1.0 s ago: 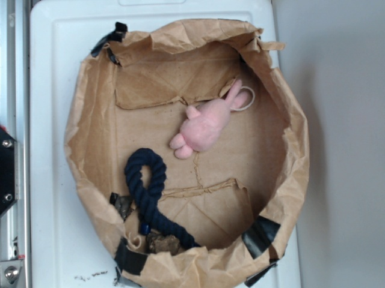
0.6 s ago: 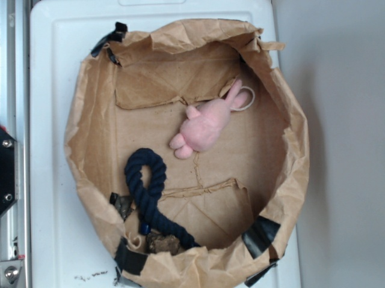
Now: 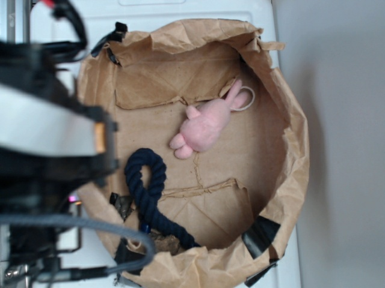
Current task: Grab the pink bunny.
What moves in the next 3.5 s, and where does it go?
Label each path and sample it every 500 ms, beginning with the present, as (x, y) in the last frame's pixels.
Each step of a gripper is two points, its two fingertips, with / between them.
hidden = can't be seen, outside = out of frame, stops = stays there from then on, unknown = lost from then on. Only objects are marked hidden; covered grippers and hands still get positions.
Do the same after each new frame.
pink plush bunny: (207, 123) hidden hidden (207, 123) (207, 123) (217, 122) (223, 135) (212, 140)
black robot gripper: (75, 123)/(75, 180) (162, 110)/(156, 167) (185, 106)/(178, 161) (203, 101)/(199, 154) (200, 95)/(214, 143) (221, 100)/(236, 132) (230, 116)/(244, 136) (223, 119)/(234, 140)

